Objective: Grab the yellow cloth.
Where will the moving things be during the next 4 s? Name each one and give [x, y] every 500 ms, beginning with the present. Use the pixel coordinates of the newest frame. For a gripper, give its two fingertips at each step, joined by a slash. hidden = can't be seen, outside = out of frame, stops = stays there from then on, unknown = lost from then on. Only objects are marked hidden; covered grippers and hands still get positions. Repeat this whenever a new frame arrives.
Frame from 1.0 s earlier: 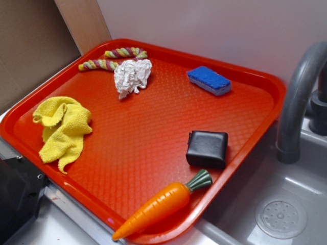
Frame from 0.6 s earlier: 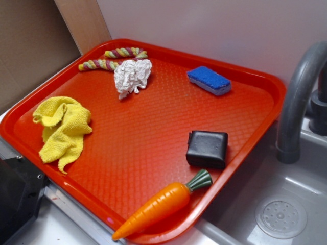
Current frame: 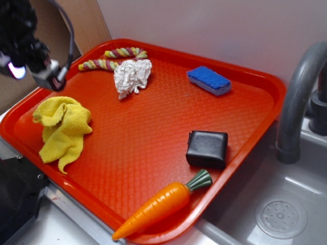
yellow cloth: [63, 130] [65, 135] [64, 134] [63, 134] [63, 134] [63, 134] [64, 132] [63, 129] [55, 126]
robot's right gripper: [20, 73]/[53, 82] [53, 113]/[79, 129] [56, 117]/[71, 125] [52, 114]/[59, 118] [49, 101]/[60, 108] [55, 117]/[76, 133] [59, 129]/[78, 147] [59, 122]/[72, 134] [54, 117]/[60, 123]

